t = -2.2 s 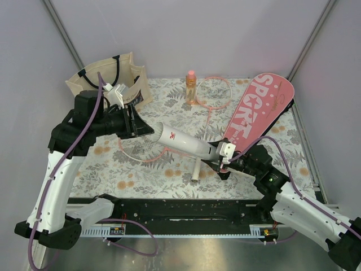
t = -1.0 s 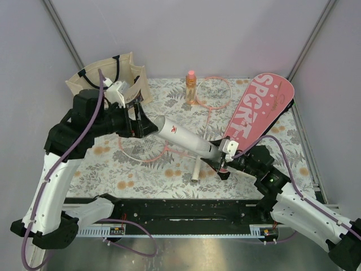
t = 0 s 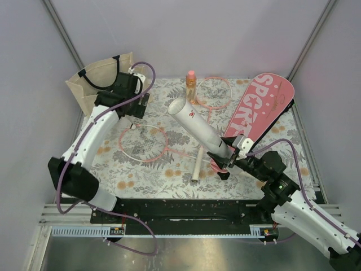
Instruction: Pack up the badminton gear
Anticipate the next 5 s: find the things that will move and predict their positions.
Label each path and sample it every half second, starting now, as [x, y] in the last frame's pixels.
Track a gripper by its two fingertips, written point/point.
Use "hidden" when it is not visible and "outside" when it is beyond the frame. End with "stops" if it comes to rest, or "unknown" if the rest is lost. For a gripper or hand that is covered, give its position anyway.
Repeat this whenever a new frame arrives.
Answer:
white shuttlecock tube: [200, 129] [202, 127] [203, 127] [203, 127] [203, 128] [203, 128] [206, 128] [200, 132] [190, 139] [188, 142] [189, 142]
white shuttlecock: [128, 124] [128, 124] [128, 124] [128, 124] [128, 124] [130, 125] [131, 126] [138, 123] [147, 119] [144, 124] [153, 133]
robot's left gripper: [119, 107]/[138, 112] [110, 126]/[124, 121] [116, 126]/[125, 119] [117, 124]/[126, 118] [118, 118]/[127, 113] [124, 122]/[132, 117] [130, 123]/[130, 123] [135, 124]/[135, 124] [145, 116]/[145, 116] [140, 123]/[140, 123] [150, 130]/[150, 130]

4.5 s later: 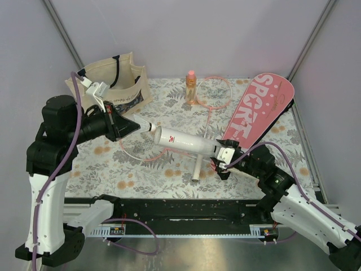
white shuttlecock tube: [188, 142] [190, 142] [186, 141] [186, 140] [186, 137] [212, 122] [228, 115] [234, 116] [238, 116] stops
white shuttlecock: [143, 125] [154, 133] hidden hidden hidden hidden hidden hidden hidden hidden hidden
robot's left gripper: [140, 124]/[140, 124] [150, 130]/[150, 130] [162, 133]/[162, 133] [161, 133]/[164, 135] [143, 119]/[151, 122] [142, 116]/[152, 116] [170, 122]/[177, 122] [184, 128]/[190, 128] [184, 132]/[188, 132] [181, 132]/[182, 132] [178, 134]/[178, 134]
robot's right gripper: [210, 155]/[216, 140] [208, 154]/[214, 138] [205, 154]/[210, 138] [203, 154]/[208, 138] [204, 152]/[210, 136] [214, 142]/[226, 130] [228, 139]/[243, 128] [232, 140]/[247, 129] stops

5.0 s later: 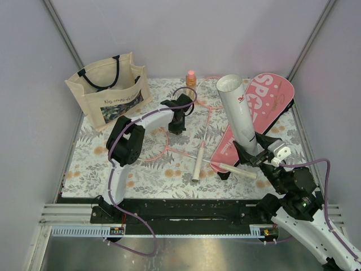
white shuttlecock tube: [239, 116] [230, 122] [229, 122] [229, 122] [229, 122] [229, 122] [209, 130] [197, 135] [194, 133] stops
clear plastic tube lid: [177, 133] [175, 133] [175, 134] [174, 135] [175, 135] [174, 134] [167, 115] [162, 107] [161, 111] [161, 116] [162, 122]
robot's left gripper: [177, 134]/[177, 134] [171, 125]/[172, 125] [173, 132]/[176, 132] [175, 135]/[177, 135] [175, 136]/[176, 136] [176, 133]/[176, 133] [167, 115]/[167, 115] [155, 100]/[155, 100] [156, 108]/[156, 108] [158, 119]/[158, 119] [160, 125]/[160, 125]
robot's right gripper: [233, 140]/[249, 129] [227, 143]/[241, 133] [226, 144]/[240, 134] [226, 144]/[240, 134] [226, 144]/[240, 134] [225, 144]/[239, 133] [216, 149]/[227, 137] [207, 155]/[214, 140] [208, 148]/[216, 133] stops

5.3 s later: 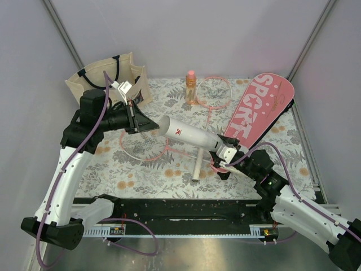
white shuttlecock tube: [192, 135] [190, 137] [188, 139] [188, 141] [187, 144] [186, 146] [188, 140] [194, 126] [198, 114] [191, 119] [186, 118]
clear plastic tube lid: [163, 125] [162, 127] [161, 129] [160, 132] [159, 136] [161, 138] [163, 127] [178, 90] [191, 57] [182, 61] [176, 63]
robot's left gripper: [159, 126]/[159, 126] [158, 127]/[158, 127] [158, 129]/[158, 129] [158, 133]/[158, 133] [155, 133]/[159, 133] [161, 137]/[165, 137] [158, 129]/[164, 129] [143, 111]/[161, 115] [176, 110]/[188, 119] [192, 113]/[199, 119] [190, 114]/[197, 116]
robot's right gripper: [208, 149]/[217, 135] [208, 151]/[216, 137] [207, 153]/[214, 139] [207, 155]/[214, 141] [206, 158]/[212, 143] [207, 162]/[213, 147] [205, 159]/[212, 145] [201, 149]/[211, 136] [190, 130]/[198, 124] [185, 135]/[190, 129] [192, 138]/[200, 132]

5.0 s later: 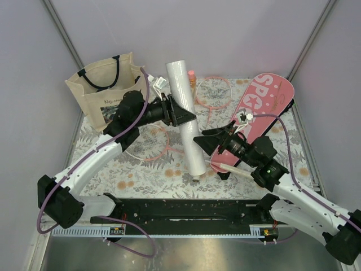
white shuttlecock tube: [186, 117] [177, 103] [174, 105] [177, 112] [181, 113] stops
clear plastic tube lid: [175, 63] [165, 55] [165, 62] [170, 75] [174, 81] stops
pink badminton racket: [208, 122] [208, 122] [208, 122] [208, 122] [208, 122] [208, 122] [208, 122] [208, 119] [213, 106] [228, 102] [256, 93]
robot's left gripper: [188, 113]/[195, 115] [170, 93]/[181, 90] [167, 103]/[179, 100] [165, 106]/[178, 103] [158, 95]/[175, 90] [144, 134]/[162, 133] [141, 139]/[159, 140] [141, 139]/[158, 140] [141, 138]/[158, 140] [150, 142]/[166, 143] [181, 143]/[194, 141]
robot's right gripper: [194, 138]/[202, 131] [209, 137]/[220, 133] [214, 137]/[229, 134] [211, 138]/[227, 137] [213, 139]/[229, 140] [204, 139]/[215, 142] [202, 136]/[210, 141] [203, 134]/[203, 135] [208, 124]/[208, 124] [220, 129]/[220, 129] [244, 129]/[244, 129]

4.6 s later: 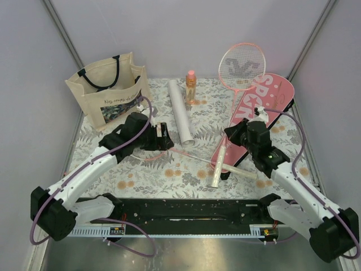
pink badminton racket: [234, 103] [264, 89] [265, 87] [265, 86] [266, 85] [269, 83] [271, 81] [272, 80] [285, 76] [307, 71] [306, 71]
pink badminton racket: [180, 152] [180, 152] [180, 153] [179, 159] [179, 168] [179, 172] [180, 176] [180, 181] stops
robot's left gripper: [157, 144]/[173, 145] [191, 141]/[202, 140] [205, 148]/[214, 147] [203, 161]/[210, 161] [207, 167]/[214, 168] [221, 155]/[229, 160] [229, 165]/[236, 170] [231, 178]/[237, 183] [232, 154]/[242, 162] [231, 157]/[239, 165] [233, 159]/[233, 159]
robot's right gripper: [227, 130]/[227, 130] [248, 127]/[248, 127] [250, 126]/[250, 126] [249, 126]/[249, 126] [248, 128]/[248, 128] [249, 128]/[249, 128] [253, 124]/[253, 124] [253, 124]/[253, 124] [258, 126]/[258, 126] [272, 125]/[272, 125] [271, 124]/[271, 124]

